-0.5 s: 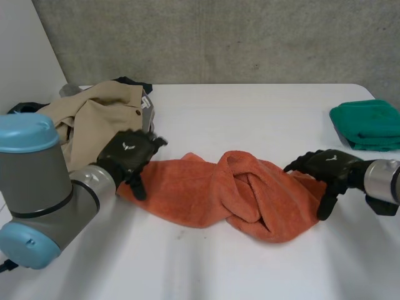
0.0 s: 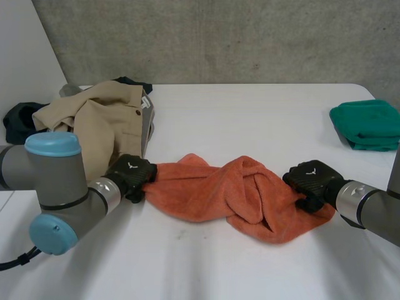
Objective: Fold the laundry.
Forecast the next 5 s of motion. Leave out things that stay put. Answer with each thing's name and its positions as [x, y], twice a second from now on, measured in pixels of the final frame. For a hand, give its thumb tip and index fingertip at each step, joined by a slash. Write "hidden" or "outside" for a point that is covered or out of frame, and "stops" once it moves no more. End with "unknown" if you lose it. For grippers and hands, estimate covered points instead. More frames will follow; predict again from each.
orange towel: [235, 197] [249, 197] [264, 197] [278, 197] [266, 173] [260, 171] [253, 170] [248, 171] [249, 171] [251, 170] [252, 168]
left robot hand: [141, 196]/[154, 174] [156, 206]/[169, 183] [172, 216]/[185, 192] [188, 227]/[201, 201] [171, 137]/[181, 115] [161, 144]/[172, 100] [152, 164]/[165, 121] [148, 189]/[162, 158] [155, 189]/[169, 154] [158, 175]/[171, 149] [156, 158]/[169, 132]
right robot hand: [298, 204]/[286, 181] [310, 188]/[297, 166] [323, 172]/[309, 152] [336, 156]/[321, 138] [362, 127]/[346, 105] [333, 126]/[314, 88] [325, 161]/[299, 113] [331, 208]/[299, 157] [331, 214]/[298, 164] [329, 217]/[297, 167] [341, 206]/[315, 154]

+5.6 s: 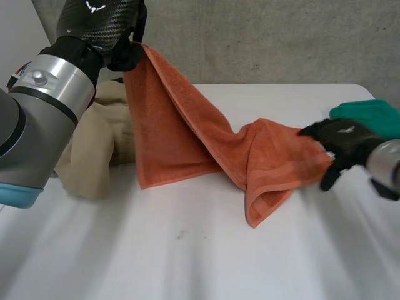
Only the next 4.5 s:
orange towel: [215, 140] [200, 134] [245, 188] [243, 191] [242, 175] [242, 180] [245, 56] [231, 127] [241, 194] [240, 44]
left robot hand: [134, 60]/[139, 40] [118, 39]/[119, 19] [107, 134]/[111, 121] [126, 149]/[130, 134] [121, 131]/[124, 116] [111, 150]/[118, 134] outside [127, 149]/[134, 129] [94, 217]/[112, 194] outside
right robot hand: [324, 188]/[299, 133] [296, 153]/[287, 129] [376, 160]/[364, 141] [344, 176]/[314, 150] [353, 133]/[330, 112] [390, 149]/[379, 137] outside [337, 147]/[327, 128] [399, 197]/[388, 182] outside

